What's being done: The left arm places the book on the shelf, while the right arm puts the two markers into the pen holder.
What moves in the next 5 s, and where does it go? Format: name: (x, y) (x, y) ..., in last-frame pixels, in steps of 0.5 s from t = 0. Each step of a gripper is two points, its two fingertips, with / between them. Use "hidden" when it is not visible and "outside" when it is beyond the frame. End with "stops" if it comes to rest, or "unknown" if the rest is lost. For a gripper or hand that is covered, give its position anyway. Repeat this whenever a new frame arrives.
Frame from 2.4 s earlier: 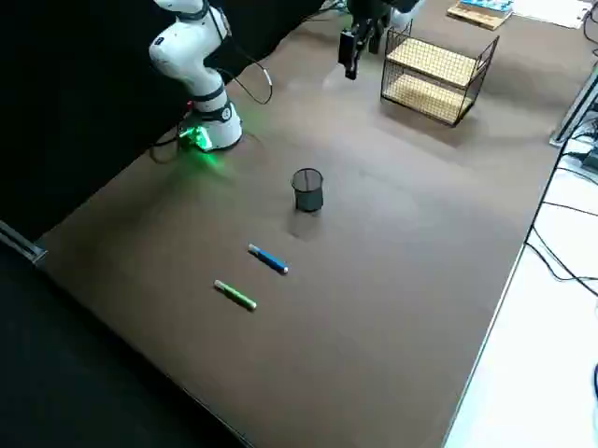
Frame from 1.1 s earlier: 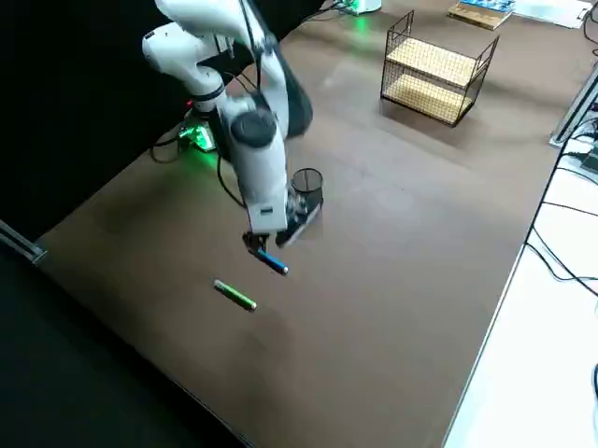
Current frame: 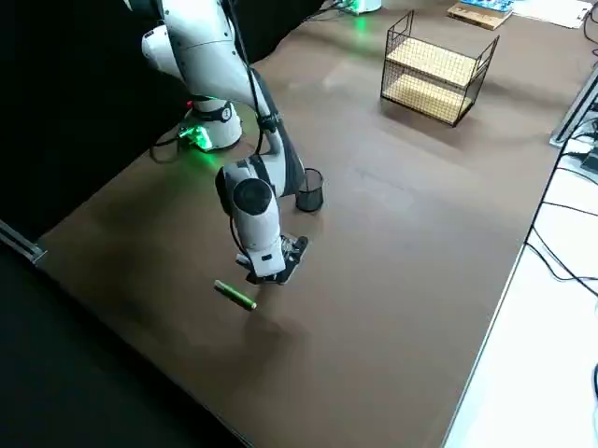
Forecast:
blue marker: hidden hidden hidden hidden (326, 179) hidden hidden hidden hidden (312, 188) (312, 188)
blue patterned book: (487, 2) (486, 3) (486, 4) (493, 1) (495, 0) hidden hidden hidden hidden (460, 22) (455, 34)
tan book: (479, 13) (479, 13) (478, 12) (485, 9) (490, 8) stops
robot's left gripper: outside/(494, 2) outside/(494, 5) outside/(495, 1) outside outside outside outside outside outside (478, 10)/(476, 15) (473, 22)/(472, 26)
robot's right gripper: (265, 278)/(269, 271) (271, 275)/(274, 269) (323, 206)/(325, 200) (355, 153)/(355, 146) (341, 165)/(339, 159) (336, 176)/(333, 170) (337, 182)/(328, 166) (340, 183)/(335, 166) (310, 202)/(316, 183) (243, 286)/(255, 266) (236, 310)/(250, 291)

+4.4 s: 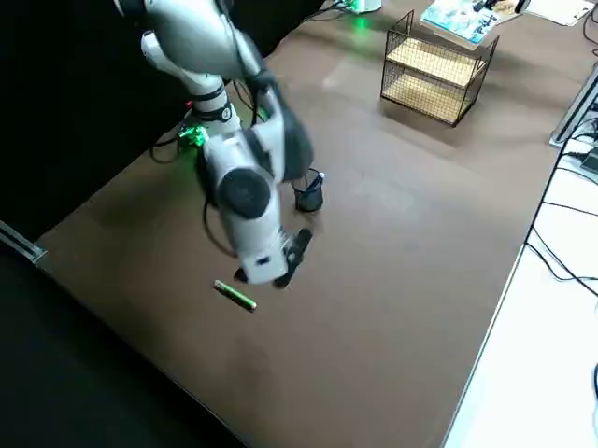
green marker: (235, 295) hidden hidden hidden hidden hidden hidden (318, 179) hidden hidden hidden
blue patterned book: (461, 20) (456, 31) (453, 38) (450, 44) (447, 50) stops
robot's left gripper: (479, 8)/(477, 13) (475, 19)/(474, 24) (468, 29)/(466, 33) (468, 31)/(464, 41) (468, 40)/(464, 51) (472, 43)/(467, 55) (487, 33)/(483, 44) outside outside outside outside
robot's right gripper: (253, 272)/(264, 252) (235, 307)/(249, 288) (237, 312)/(249, 296) (240, 307)/(244, 301) (280, 249)/(282, 242) (318, 175)/(318, 168) (327, 167)/(324, 162) (325, 173)/(322, 168) (327, 177)/(319, 165) (332, 167)/(327, 154) (323, 147)/(326, 131)

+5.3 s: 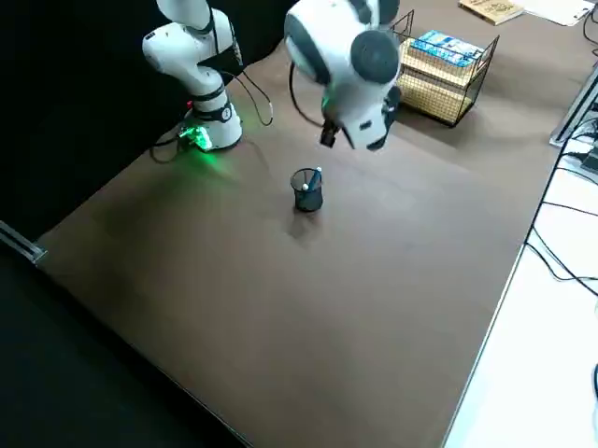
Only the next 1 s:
robot's right gripper: (327, 135)/(333, 116) (343, 102)/(355, 78) (363, 65)/(378, 43)

